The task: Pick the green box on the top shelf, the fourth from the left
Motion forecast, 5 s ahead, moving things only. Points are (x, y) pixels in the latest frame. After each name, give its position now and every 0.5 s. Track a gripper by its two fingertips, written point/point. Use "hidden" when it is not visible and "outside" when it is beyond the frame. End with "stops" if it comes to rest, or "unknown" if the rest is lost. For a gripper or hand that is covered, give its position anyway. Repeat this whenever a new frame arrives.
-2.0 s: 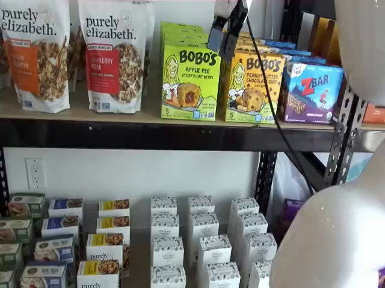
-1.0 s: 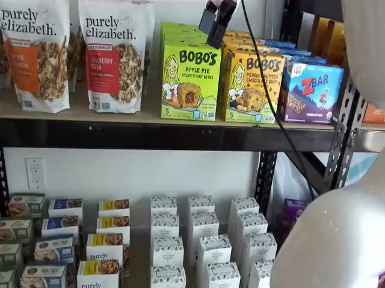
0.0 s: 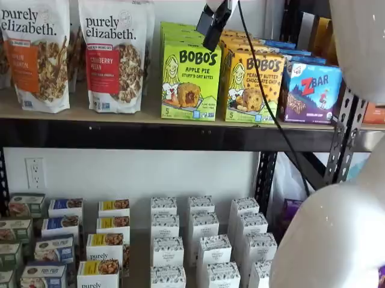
robot gripper with black fingers: (209, 49)/(200, 32) (206, 51)/(199, 34) (204, 54)/(197, 37) (205, 58)/(198, 41) (207, 64)/(199, 46) (206, 68)/(199, 50) (205, 71)/(199, 53) (204, 71)/(199, 53) stops

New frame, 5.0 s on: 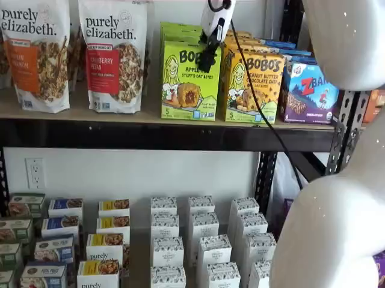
green Bobo's apple pie box: (190, 82) (190, 81) (190, 80) (190, 79) (191, 78) (191, 78) (192, 76) (199, 74) (206, 72) (213, 72) (219, 79)
robot gripper with black fingers: (204, 71)/(200, 56) (204, 70)/(200, 57) (203, 69)/(200, 58) (203, 68)/(201, 58) (204, 67)/(202, 56) (204, 67)/(202, 56) (205, 62)/(203, 52) (212, 59)/(209, 49) (220, 56)/(216, 46) (227, 54)/(222, 45) (232, 59)/(228, 48)

